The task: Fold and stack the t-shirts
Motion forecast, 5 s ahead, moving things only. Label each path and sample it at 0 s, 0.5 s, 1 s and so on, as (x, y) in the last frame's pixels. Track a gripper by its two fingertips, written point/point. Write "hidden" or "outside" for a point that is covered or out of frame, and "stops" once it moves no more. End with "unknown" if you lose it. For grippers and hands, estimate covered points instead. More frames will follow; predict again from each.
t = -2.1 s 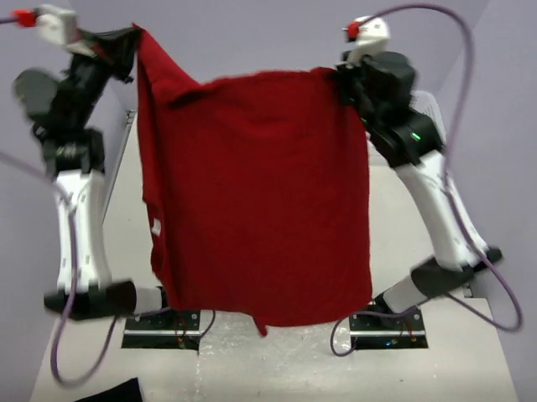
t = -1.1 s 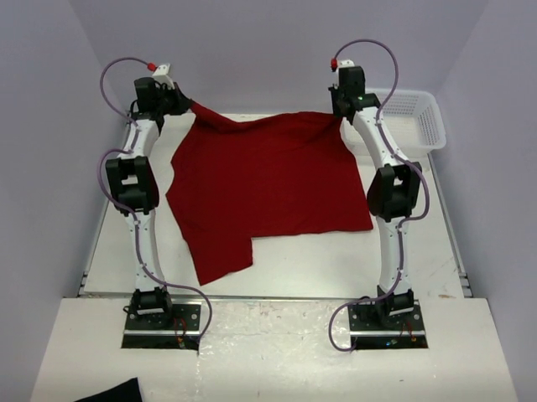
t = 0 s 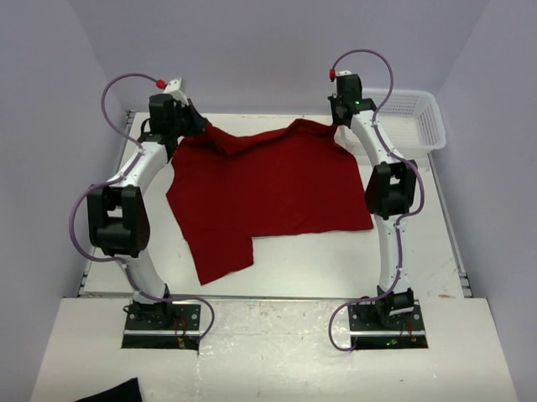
red t-shirt: (258, 189) (259, 193) (260, 194) (260, 195) (260, 195) (260, 195) (242, 195) (227, 196) stops
robot's left gripper: (207, 122)/(207, 122) (212, 157)/(212, 157) (207, 148)/(207, 148) (207, 188)/(209, 187) (194, 168)/(195, 167) (217, 163)/(217, 163) (198, 163)/(198, 163) (184, 161)/(184, 161) stops
robot's right gripper: (342, 120)/(342, 120) (342, 124)/(342, 124) (341, 125)/(341, 125) (339, 128)/(339, 128) (335, 133)/(335, 133) (333, 141)/(333, 141) (335, 141)/(335, 141) (333, 139)/(333, 139) (331, 120)/(331, 120) (330, 140)/(330, 140) (324, 178)/(330, 176)

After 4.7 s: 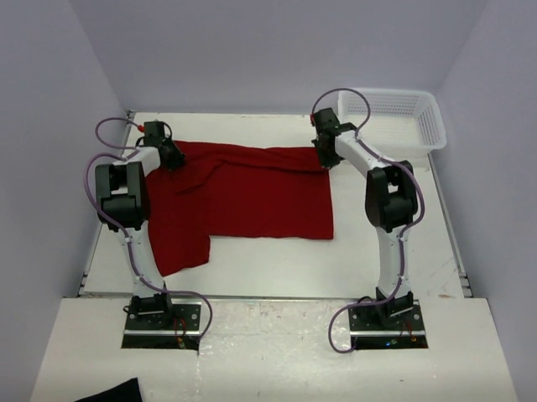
robot's left gripper: (184, 163)/(184, 163) (183, 165)/(183, 165) (183, 150)/(193, 146) (174, 185)/(179, 183) (173, 189)/(179, 185) (173, 194)/(179, 190) (175, 192)/(176, 191) (174, 183)/(174, 183) (173, 185)/(176, 183) (174, 191)/(177, 189) (174, 195)/(177, 193)
robot's right gripper: (330, 167)/(330, 167) (320, 178)/(337, 174) (322, 167)/(323, 167) (315, 162)/(324, 160) (313, 161)/(323, 160) (313, 159)/(323, 158) (312, 159)/(321, 158) stops

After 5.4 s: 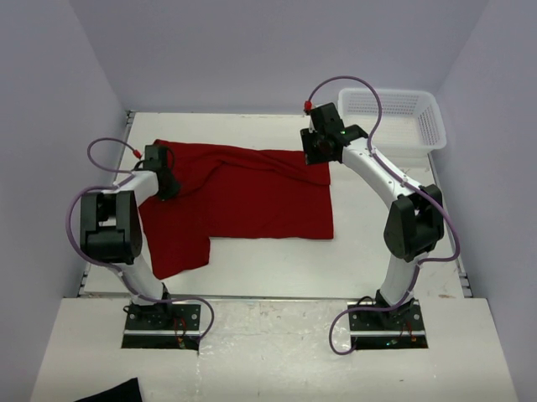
robot's left gripper: (174, 194)/(174, 194) (163, 184)/(163, 184) (155, 186)/(155, 186) (152, 190)/(152, 190) (156, 203)/(156, 203) (140, 192)/(151, 182) (189, 191)/(198, 188) (185, 191)/(196, 191) (182, 186)/(191, 188) (184, 183)/(193, 186) (189, 184)/(196, 187)

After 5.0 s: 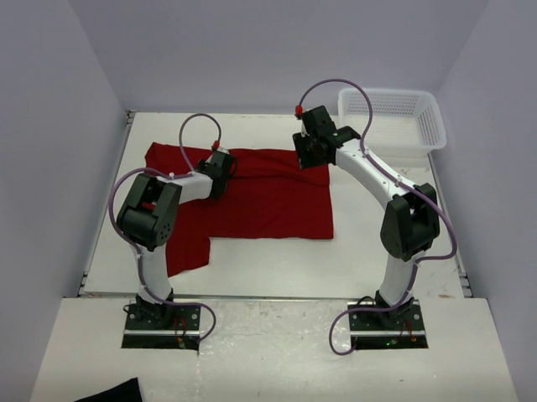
robot's left gripper: (190, 184)/(196, 187) (194, 184)/(195, 185) (198, 168)/(198, 168) (192, 174)/(197, 175) (190, 181)/(195, 182) (189, 187)/(192, 188) (187, 187)/(187, 187) (189, 171)/(189, 171) (165, 154)/(176, 155) (161, 153)/(177, 152) (175, 163)/(192, 161)
robot's right gripper: (301, 165)/(311, 163) (301, 166)/(311, 163) (300, 170)/(310, 167) (300, 170)/(310, 167) (300, 170)/(310, 167) (300, 169)/(310, 167) (299, 170)/(308, 167) (298, 167)/(307, 165) (296, 172)/(306, 169) (289, 170)/(299, 167) (294, 167)/(303, 164)

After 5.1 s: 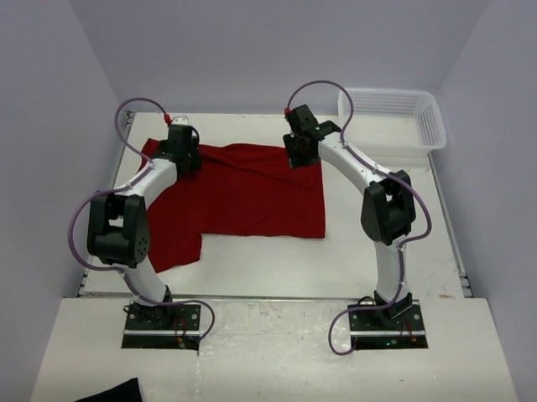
robot's left gripper: (176, 166)/(193, 163) (188, 179)/(202, 177) (188, 177)/(201, 175) (189, 173)/(189, 173) (162, 171)/(162, 171) (145, 173)/(145, 173) (141, 168)/(141, 168) (146, 165)/(146, 165) (148, 166)/(148, 166) stops
robot's right gripper: (294, 167)/(304, 165) (299, 165)/(309, 163) (303, 165)/(313, 163) (303, 166)/(313, 164) (300, 162)/(310, 161) (284, 158)/(299, 156) (281, 159)/(296, 157) (314, 171)/(321, 171) (303, 188)/(310, 189) (306, 188)/(313, 189) (310, 188)/(314, 189)

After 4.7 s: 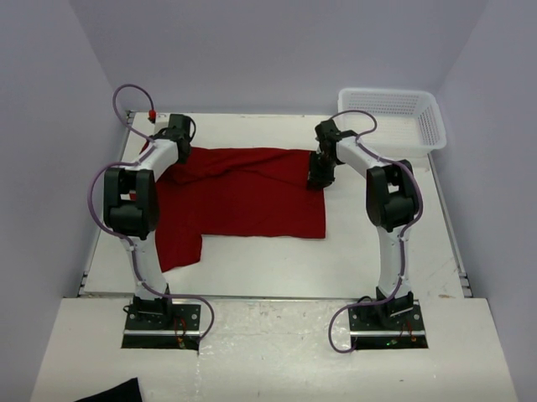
robot's left gripper: (151, 166)/(151, 166) (151, 166)/(151, 166) (150, 170)/(150, 170) (148, 165)/(148, 165) (139, 162)/(139, 162) (143, 153)/(143, 153) (168, 153)/(168, 153) (141, 158)/(141, 158) (149, 194)/(149, 194) (140, 205)/(149, 203) (124, 187)/(137, 174)
robot's right gripper: (309, 188)/(316, 189) (312, 187)/(312, 187) (313, 183)/(313, 183) (321, 152)/(321, 152) (327, 151)/(327, 151) (326, 138)/(326, 138) (330, 141)/(330, 141) (322, 156)/(322, 156) (322, 158)/(322, 158) (322, 161)/(322, 161) (312, 164)/(326, 164)

